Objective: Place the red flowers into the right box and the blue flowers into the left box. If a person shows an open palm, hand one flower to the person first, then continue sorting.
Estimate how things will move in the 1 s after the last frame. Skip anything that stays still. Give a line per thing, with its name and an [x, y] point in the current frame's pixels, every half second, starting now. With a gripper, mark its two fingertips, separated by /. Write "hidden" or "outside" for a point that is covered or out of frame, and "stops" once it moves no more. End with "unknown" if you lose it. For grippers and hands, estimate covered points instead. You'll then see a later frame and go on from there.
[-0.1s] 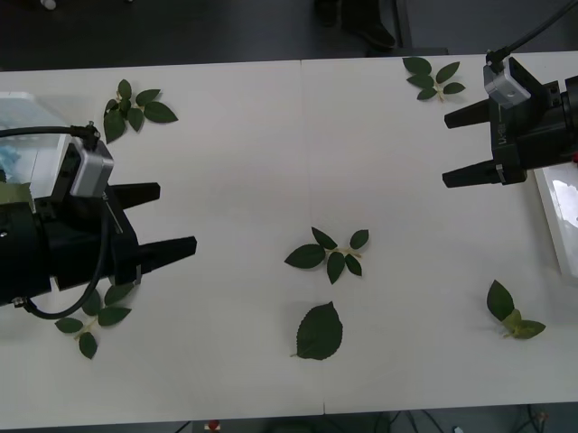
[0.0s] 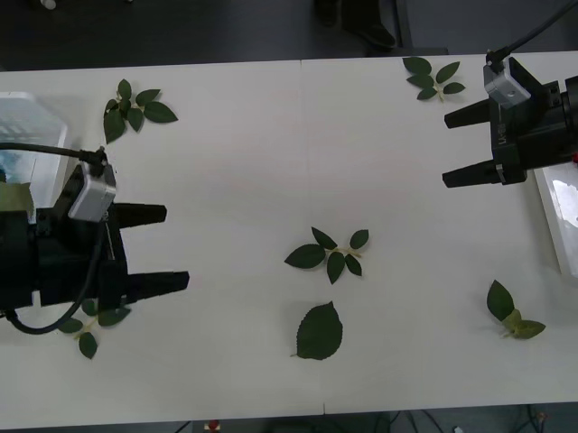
robot's left gripper: [186, 272]/[165, 215] [171, 273]/[170, 214] [183, 284]/[188, 223]

